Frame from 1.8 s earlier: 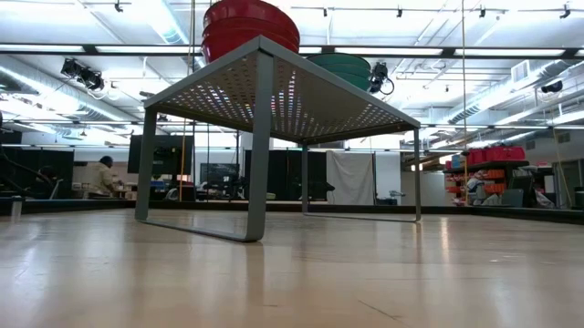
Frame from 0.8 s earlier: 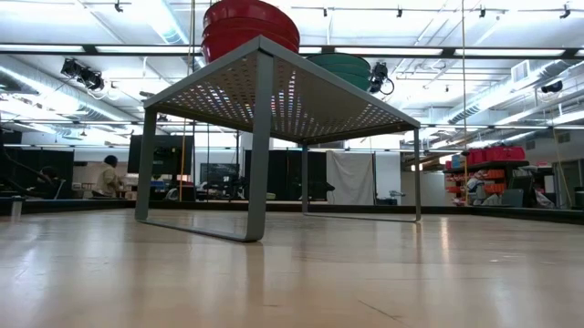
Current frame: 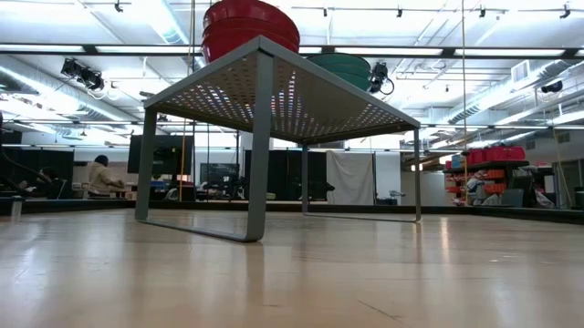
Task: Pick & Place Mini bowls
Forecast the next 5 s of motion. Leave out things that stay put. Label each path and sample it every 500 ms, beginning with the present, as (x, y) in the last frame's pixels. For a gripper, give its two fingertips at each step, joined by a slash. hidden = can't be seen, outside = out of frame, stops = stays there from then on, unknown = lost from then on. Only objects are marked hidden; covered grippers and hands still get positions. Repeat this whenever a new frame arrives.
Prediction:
robot's left gripper: outside (259, 19)/(259, 19) (257, 20)/(257, 20) (248, 29)/(248, 29) outside outside outside outside outside outside outside

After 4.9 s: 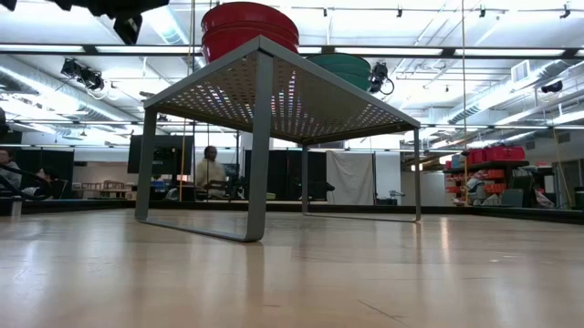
robot's left gripper: outside (151, 9)/(151, 9) (136, 12)/(136, 12) (135, 31)/(135, 31) (133, 48)/(133, 48) (131, 65)/(131, 65) (136, 63)/(134, 62) stops

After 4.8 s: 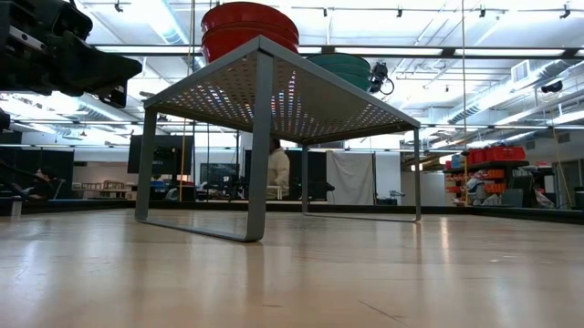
robot's right gripper: outside outside outside outside outside outside outside outside (434, 2)/(434, 2) (453, 12)/(453, 12) (459, 20)/(459, 20)

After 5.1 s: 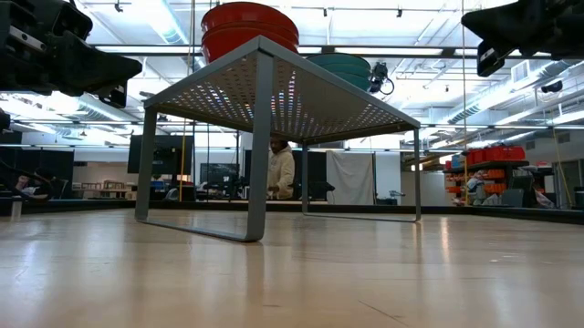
robot's right gripper: (461, 21)/(461, 21) (466, 34)/(466, 34) (469, 47)/(469, 47) (466, 64)/(466, 64) (466, 78)/(466, 78) (464, 81)/(463, 81) stops

